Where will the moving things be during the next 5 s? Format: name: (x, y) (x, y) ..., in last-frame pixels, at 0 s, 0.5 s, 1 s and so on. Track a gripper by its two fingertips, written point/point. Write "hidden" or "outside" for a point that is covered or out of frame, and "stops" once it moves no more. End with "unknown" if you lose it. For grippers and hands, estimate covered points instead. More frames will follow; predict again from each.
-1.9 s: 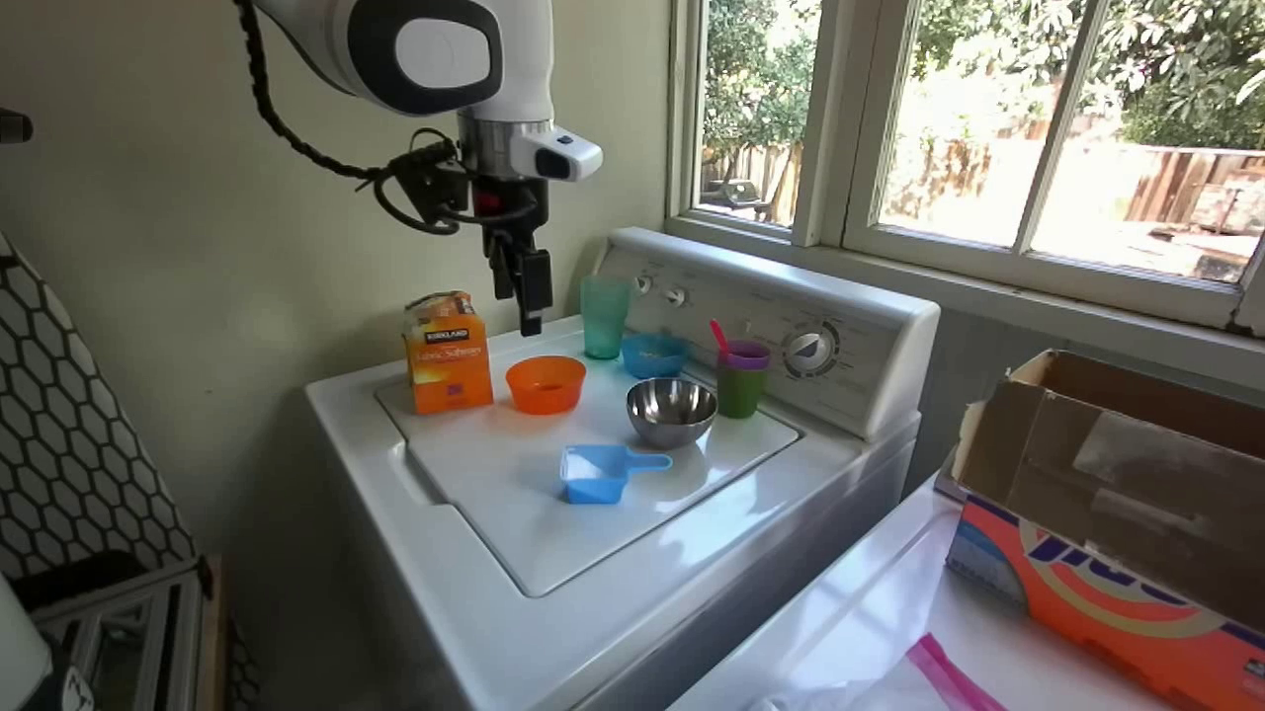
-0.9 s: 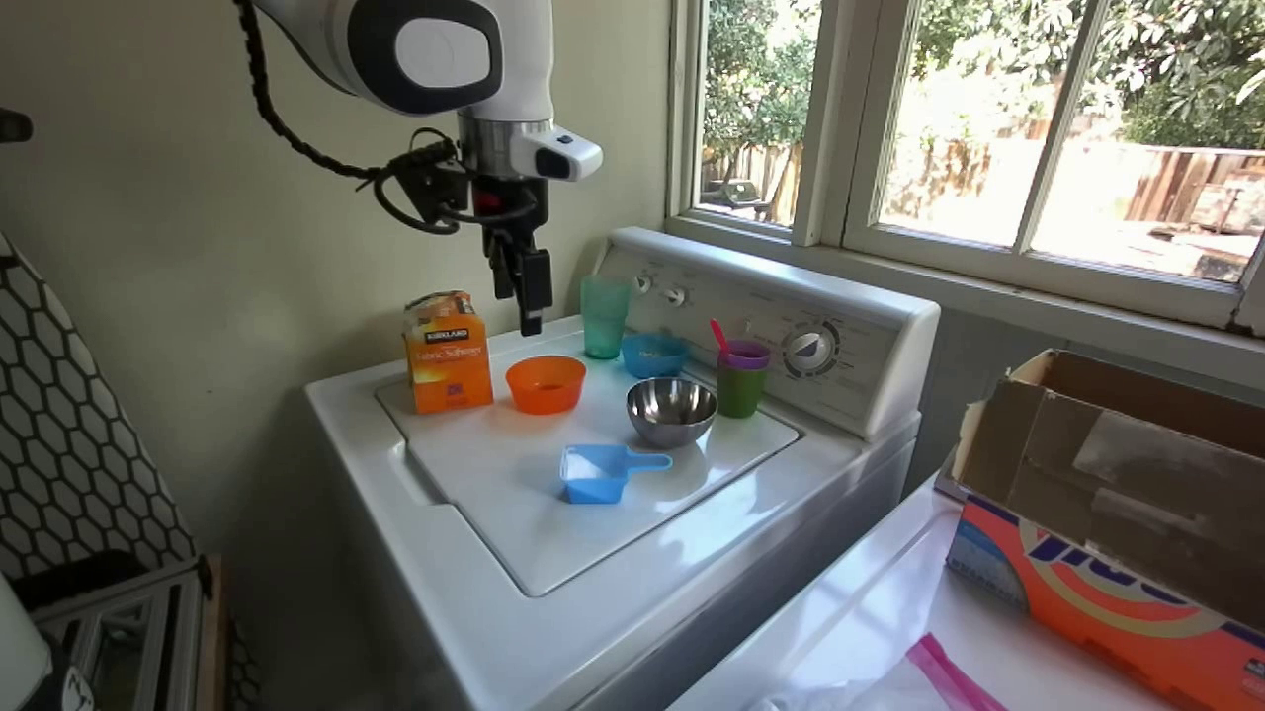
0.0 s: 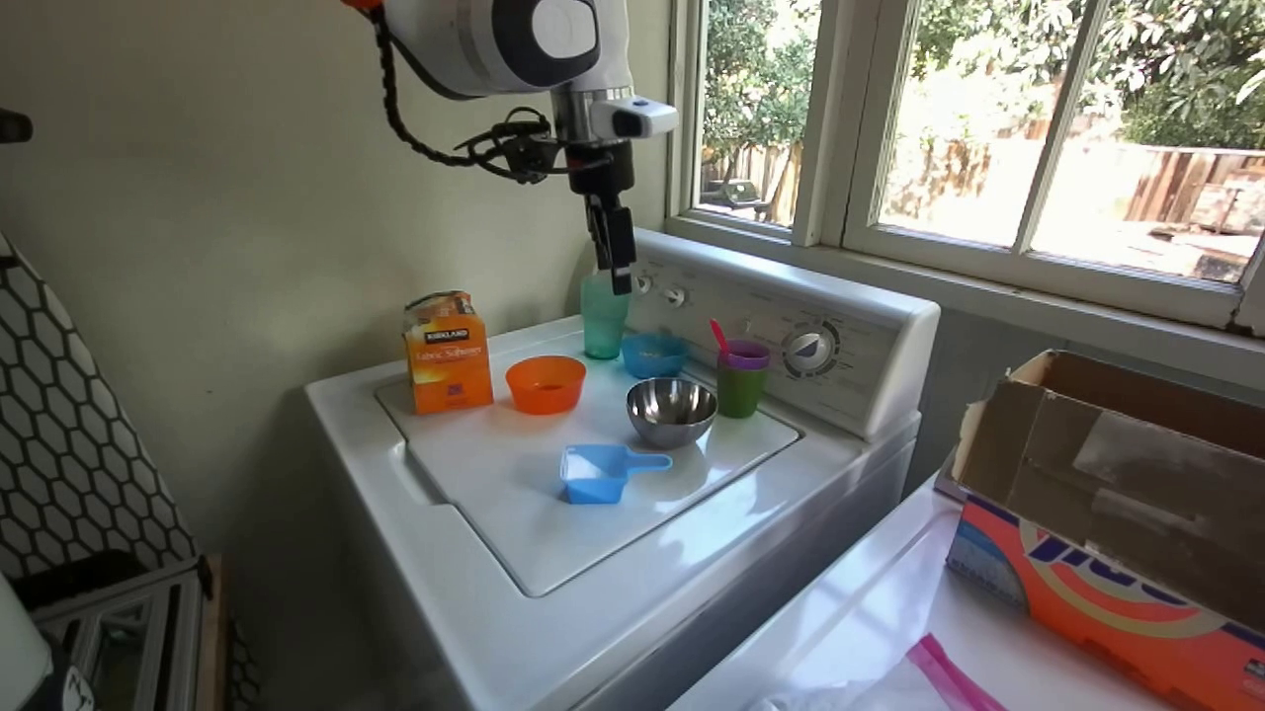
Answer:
gripper: (623, 292)/(607, 270) (629, 294)/(615, 273) (626, 291)/(609, 271) (640, 304)/(621, 286) (663, 324)/(644, 305) (665, 331)/(645, 312) (674, 356)/(656, 335) (677, 373)/(660, 353) (676, 372)/(668, 364) (673, 363)/(671, 360) (675, 361)/(674, 360)

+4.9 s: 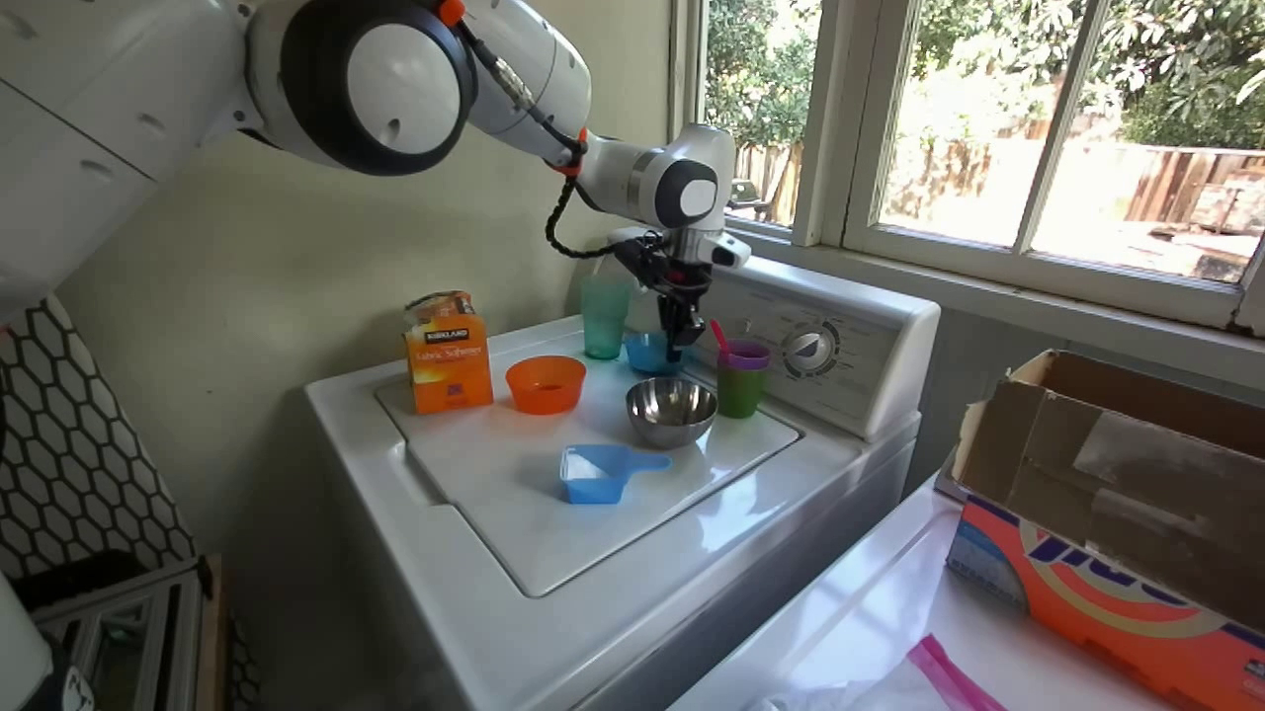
translucent blue bowl: (656, 354) (661, 343) (651, 317) (635, 288) (638, 288) (642, 288) (654, 314) (657, 362) (670, 368) (684, 363) (684, 360)
gripper: (673, 361)/(672, 360) (680, 351)/(679, 350) (671, 322)/(670, 322) (648, 289)/(646, 288) (630, 291)/(629, 290) (644, 292)/(644, 291) (663, 320)/(662, 319) (657, 373)/(656, 372) (694, 376)/(693, 375) (696, 357)/(695, 356) (694, 356)/(693, 356)

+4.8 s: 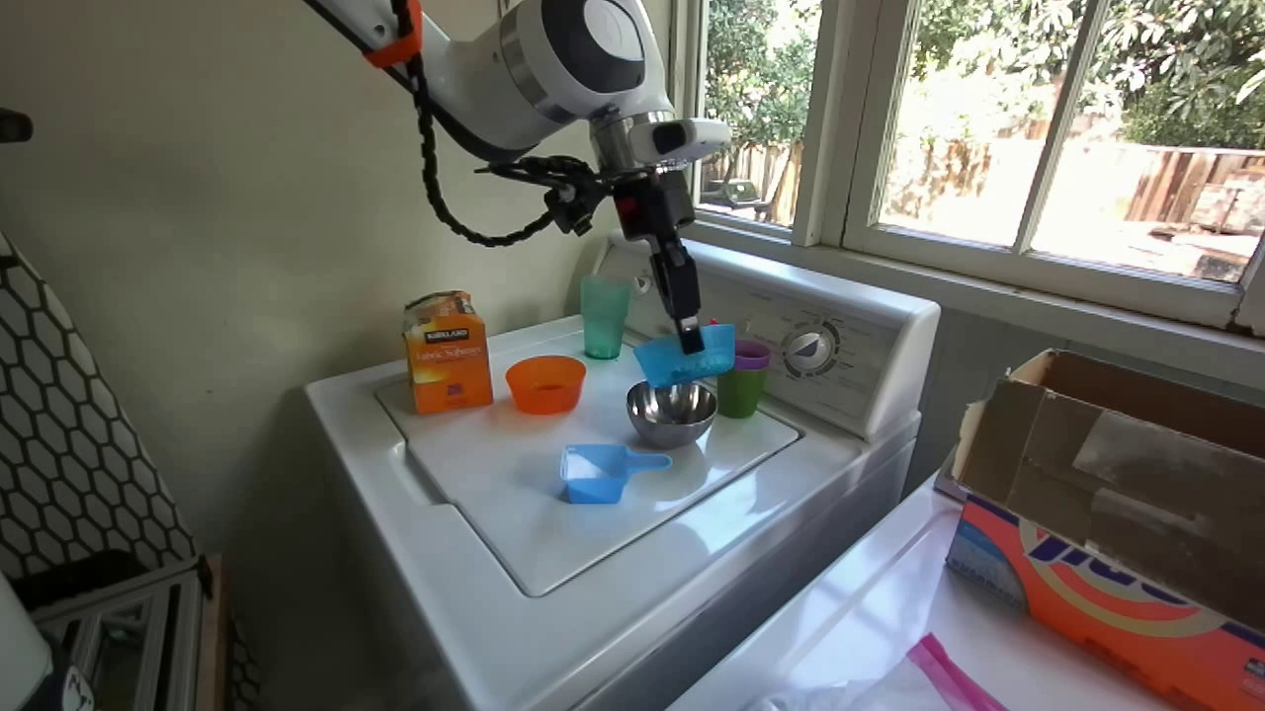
gripper: (697, 351)/(696, 351) (695, 355)/(695, 356) (706, 348)/(705, 349) (719, 342)/(718, 343) (719, 335)/(718, 337) (711, 327)/(709, 329) (720, 328)/(718, 330) (711, 317)/(709, 319) (719, 315)/(717, 317) (711, 303)/(710, 305) (706, 297)/(705, 299)

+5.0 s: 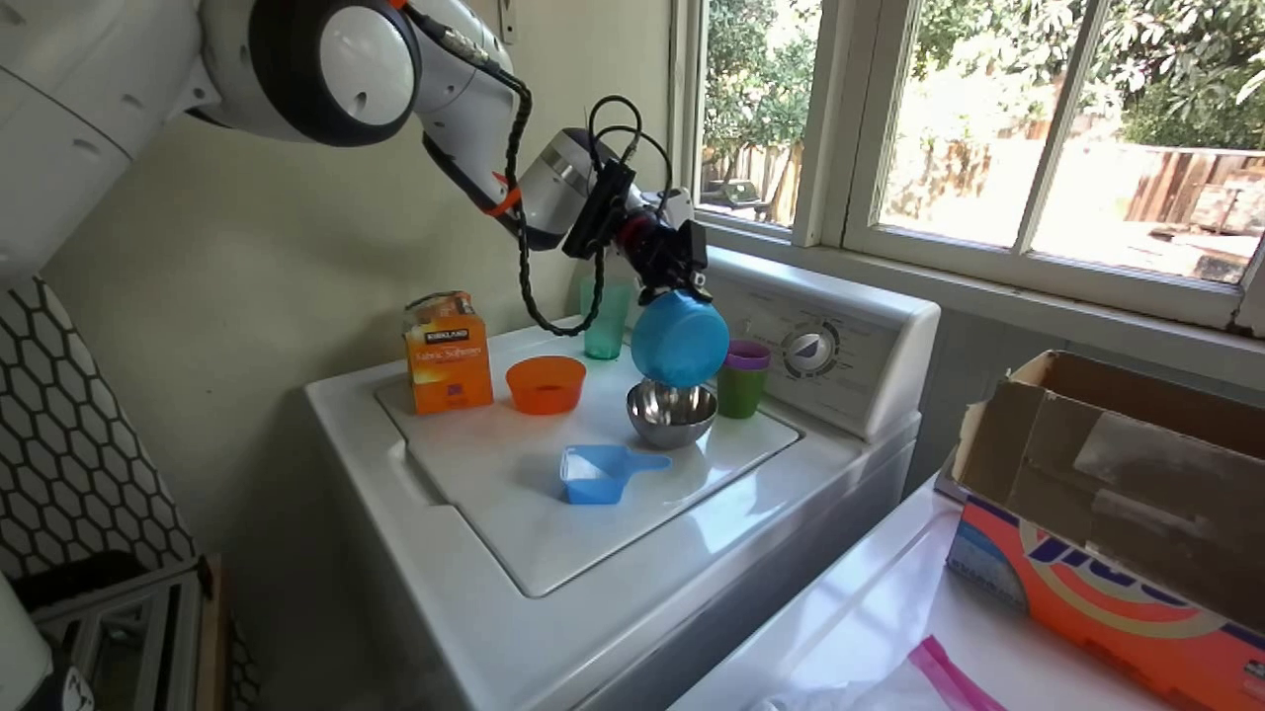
translucent blue bowl: (680, 340) (684, 336) (684, 336) (684, 342) (693, 340) (684, 327) (675, 315) (666, 309) (666, 301) stops
gripper: (706, 297)/(705, 299) (709, 293)/(708, 295) (709, 293)/(708, 295) (711, 302)/(709, 305) (719, 299)/(718, 302) (713, 287)/(711, 289) (700, 274)/(698, 276) (694, 270)/(693, 272) (696, 266)/(695, 268) (697, 257)/(695, 259) (696, 253)/(695, 255)

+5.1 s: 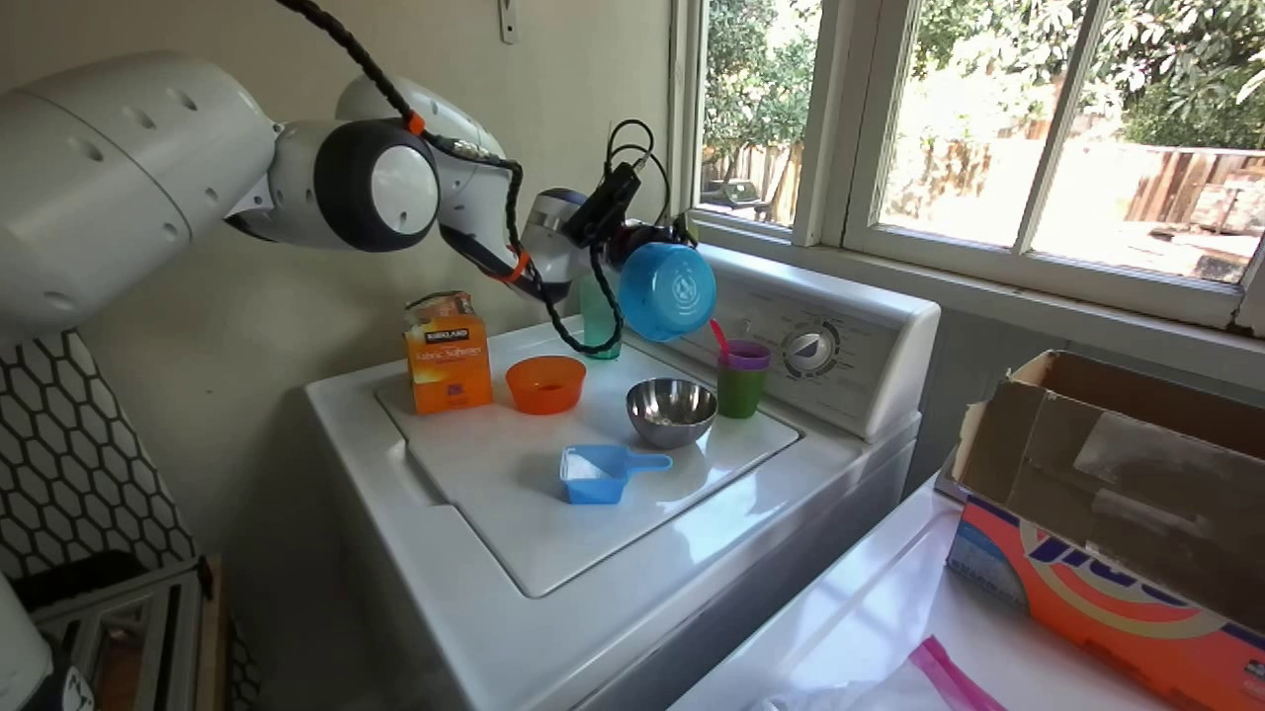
translucent blue bowl: (668, 292) (662, 296) (698, 296) (725, 304) (715, 304) (692, 318) (656, 329) (648, 331) (646, 329) (642, 338) (640, 355)
gripper: (696, 252)/(694, 255) (692, 256)/(690, 258) (723, 255)/(722, 257) (747, 270)/(746, 272) (736, 275)/(735, 276) (717, 301)/(716, 302) (678, 325)/(676, 325) (681, 325)/(679, 325) (688, 325)/(685, 325) (667, 342)/(665, 342) (676, 355)/(674, 355)

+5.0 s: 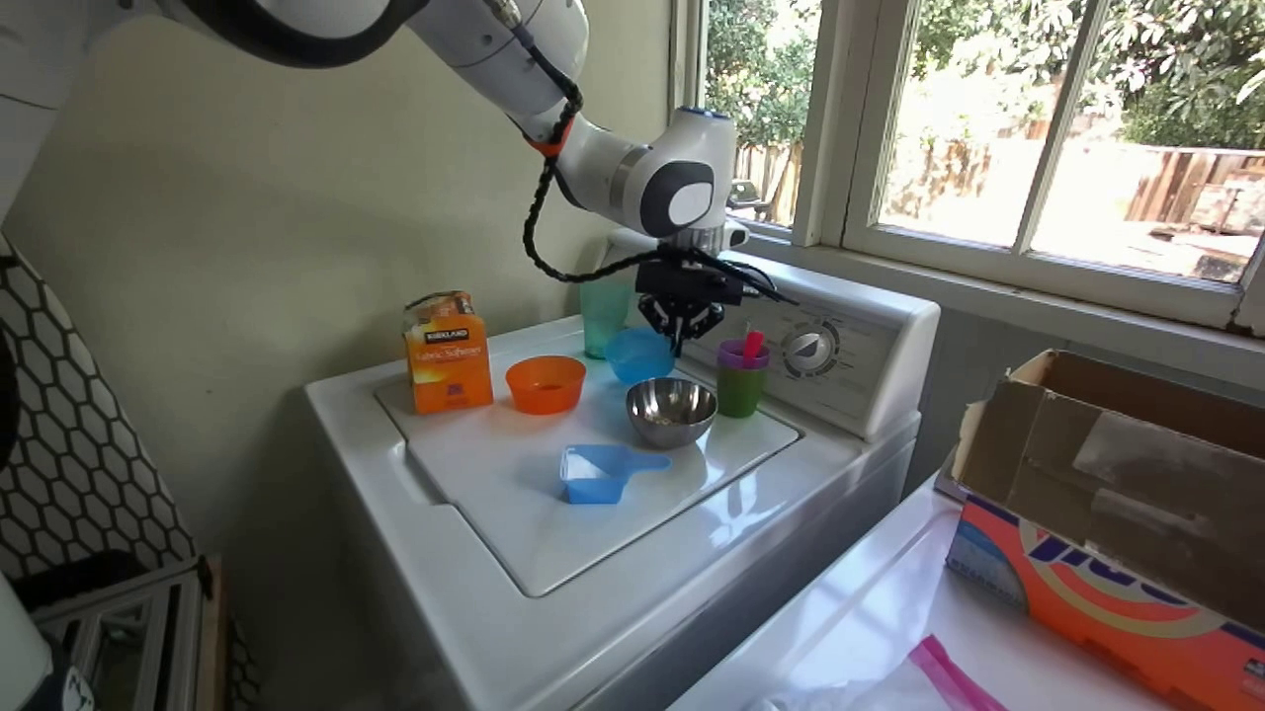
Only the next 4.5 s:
translucent blue bowl: (640, 355) (632, 357) (632, 363) (645, 365) (662, 365) stops
gripper: (676, 355)/(674, 355) (669, 359)/(667, 359) (668, 366)/(666, 365) (681, 369)/(665, 365) (698, 348)/(651, 344) (693, 337)/(640, 338) (689, 295)/(636, 311) (688, 294)/(637, 317) (687, 300)/(638, 322) (711, 316)/(670, 324)

